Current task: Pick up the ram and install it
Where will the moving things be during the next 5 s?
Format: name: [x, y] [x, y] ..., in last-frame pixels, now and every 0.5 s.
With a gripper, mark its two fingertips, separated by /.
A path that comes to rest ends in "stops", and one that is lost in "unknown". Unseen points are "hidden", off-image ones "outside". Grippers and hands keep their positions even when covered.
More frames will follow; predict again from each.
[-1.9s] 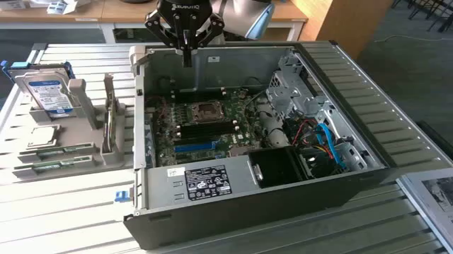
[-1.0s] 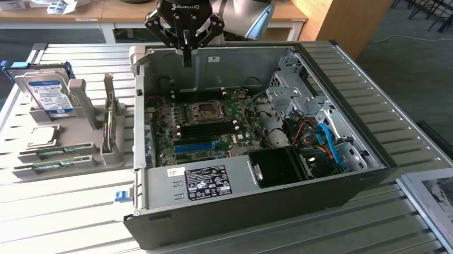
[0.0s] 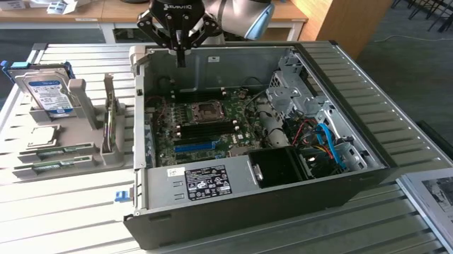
black robot gripper: [180, 67]/[183, 67] [172, 67]/[176, 67] [165, 68]/[168, 68] [157, 68]/[160, 68] [148, 69]/[152, 69] [140, 69]/[143, 69] [130, 70]/[134, 70] [123, 70]/[126, 70] [114, 71]/[118, 71] [105, 72]/[108, 71] [93, 73]/[97, 72]

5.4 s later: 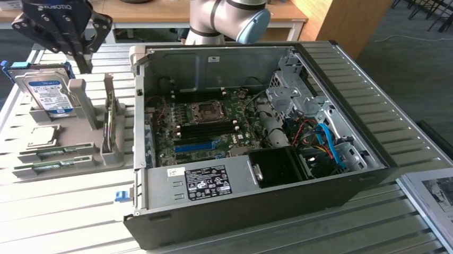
black robot gripper: [84, 73]/[88, 73] [73, 74]/[78, 73] [62, 74]/[67, 74] [51, 75]/[56, 75] [40, 75]/[45, 75] [34, 76]/[39, 76] [29, 76]/[33, 76] [24, 77]/[28, 76] [18, 77]/[22, 77] [15, 77]/[19, 77] [13, 77]/[18, 77]

